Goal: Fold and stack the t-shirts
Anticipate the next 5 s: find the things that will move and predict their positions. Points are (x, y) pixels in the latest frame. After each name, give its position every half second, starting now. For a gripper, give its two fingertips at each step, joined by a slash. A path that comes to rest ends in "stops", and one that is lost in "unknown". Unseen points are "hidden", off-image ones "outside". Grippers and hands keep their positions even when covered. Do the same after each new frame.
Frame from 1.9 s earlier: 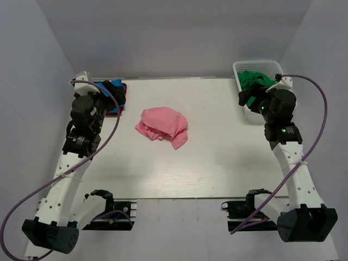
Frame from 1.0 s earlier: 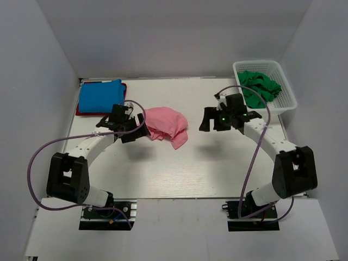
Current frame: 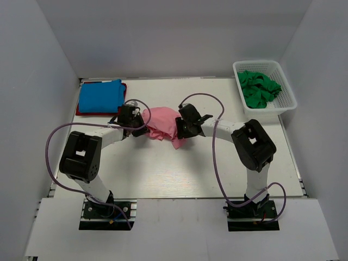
pink t-shirt: (163, 126) (164, 121) (172, 104) (175, 111) (177, 120) (177, 130) (177, 132) (177, 129) stops
robot's left gripper: (149, 131)/(149, 131) (141, 110)/(141, 110) (110, 75)/(110, 75) (83, 83)/(83, 83) (70, 91)/(70, 91) (94, 78)/(94, 78) (128, 97)/(128, 97) (128, 91)/(142, 84) (130, 97)/(146, 92) (172, 154)/(187, 159) (175, 175)/(187, 182)
robot's right gripper: (179, 136)/(185, 135) (187, 117)/(187, 117) (235, 75)/(235, 75) (274, 75)/(274, 75) (289, 78)/(289, 78) (266, 79)/(266, 79) (226, 94)/(226, 94) (215, 79)/(229, 79) (212, 83)/(228, 84) (219, 127)/(235, 132) (216, 135)/(231, 140)

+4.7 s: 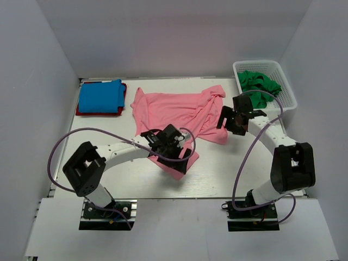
pink t-shirt: (177, 129) (177, 129) (177, 129) (180, 128) (182, 126) (184, 125) (184, 125) (184, 125) (184, 123) (185, 112) (167, 110)
robot's left gripper: (171, 166)/(185, 173) (175, 174)/(185, 181) (181, 176)/(181, 176) (175, 161)/(175, 161) (163, 120)/(181, 125) (191, 158)/(203, 170) (196, 165)/(205, 175) (197, 166)/(201, 170) (185, 151)/(185, 151) (122, 77)/(122, 77) (60, 61)/(60, 61)
robot's right gripper: (218, 128)/(233, 132) (217, 136)/(231, 141) (217, 137)/(229, 142) (221, 141)/(221, 141) (230, 110)/(230, 110) (229, 126)/(229, 126) (232, 130)/(232, 130) (233, 131)/(233, 131) (234, 125)/(234, 125) (252, 90)/(252, 90) (287, 75)/(287, 75)

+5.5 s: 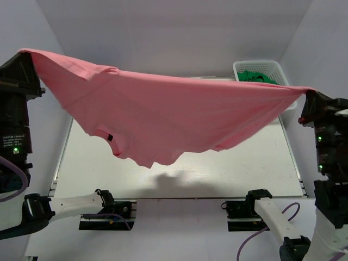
pink t-shirt: (162, 110) (174, 122) (192, 137) (188, 126) (181, 116) (179, 117) (179, 117) (179, 117) (179, 119) (178, 126) (176, 130)
robot's left gripper: (26, 47)/(26, 47) (51, 49)/(51, 49) (145, 68)/(145, 68) (138, 71)/(138, 71) (126, 71)/(137, 69) (136, 76)/(152, 75) (163, 124)/(177, 124) (162, 137)/(176, 135) (159, 137)/(173, 133) (141, 143)/(156, 138) (132, 149)/(147, 143)
robot's right gripper: (311, 86)/(311, 86) (318, 99)/(318, 99) (257, 92)/(257, 92) (237, 84)/(237, 84) (223, 70)/(225, 70) (209, 74)/(224, 73) (215, 124)/(230, 127) (209, 127)/(218, 129) (217, 129)/(217, 129) (234, 143)/(234, 143) (244, 157)/(244, 157)

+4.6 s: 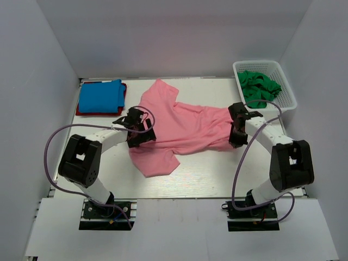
pink t-shirt: (177, 128) (176, 131) (175, 133) (174, 135) (174, 135) (175, 134) (183, 133) (187, 135) (191, 126) (190, 122) (188, 123)
robot's left gripper: (139, 145)/(154, 140) (132, 149)/(148, 143) (138, 133)/(154, 128) (139, 137)/(155, 132) (141, 136)/(156, 132) (142, 133)/(157, 129) (144, 127)/(159, 122) (143, 126)/(157, 120) (130, 121)/(144, 115) (134, 115)/(151, 111) (176, 150)/(189, 158)
robot's right gripper: (235, 147)/(235, 147) (243, 153)/(243, 153) (232, 128)/(232, 128) (220, 121)/(230, 123) (219, 137)/(227, 138) (223, 135)/(223, 135) (236, 127)/(236, 127) (240, 146)/(240, 146) (231, 101)/(231, 101) (228, 110)/(228, 110) (231, 113)/(231, 113)

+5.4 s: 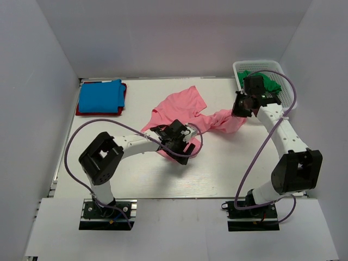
pink t-shirt: (188, 123) (188, 123) (194, 109) (179, 98) (168, 119) (185, 153) (185, 154) (185, 154) (182, 145) (176, 121) (175, 119)
robot's left gripper: (175, 155)/(186, 163) (179, 158)/(179, 158) (153, 78)/(153, 78) (91, 38)/(91, 38) (69, 41)/(69, 41) (148, 84)/(152, 84) (138, 96)/(155, 95) (147, 129)/(164, 129) (146, 119)/(161, 117) (142, 100)/(156, 98) (136, 130)/(153, 126)
robot's right gripper: (233, 114)/(233, 114) (234, 115)/(234, 115) (249, 101)/(249, 101) (276, 86)/(276, 86) (279, 96)/(279, 96) (229, 115)/(231, 116) (223, 117)/(239, 119) (216, 139)/(231, 143) (209, 130)/(223, 133) (205, 109)/(219, 111) (217, 124)/(233, 128)

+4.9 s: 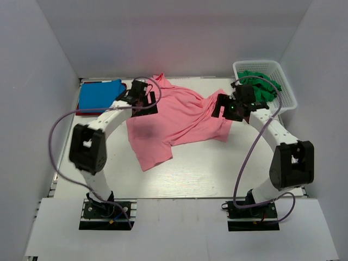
pink t-shirt: (175, 119) (175, 119) (175, 119) (175, 119) (175, 119) (175, 119) (175, 119) (175, 117) (181, 104) (173, 98) (166, 100)
robot's left gripper: (138, 115)/(154, 112) (140, 160)/(156, 156) (137, 169)/(151, 165) (136, 168)/(147, 166) (147, 168)/(147, 168) (147, 167)/(147, 167) (147, 167)/(147, 167) (142, 166)/(142, 166) (129, 105)/(129, 105) (84, 51)/(84, 51) (49, 25)/(49, 25)
robot's right gripper: (212, 115)/(228, 118) (221, 136)/(237, 141) (222, 138)/(237, 144) (222, 139)/(238, 144) (222, 141)/(235, 146) (223, 137)/(226, 139) (221, 138)/(225, 140) (221, 138)/(221, 138) (236, 103)/(236, 103) (274, 71)/(274, 71) (301, 66)/(301, 66)

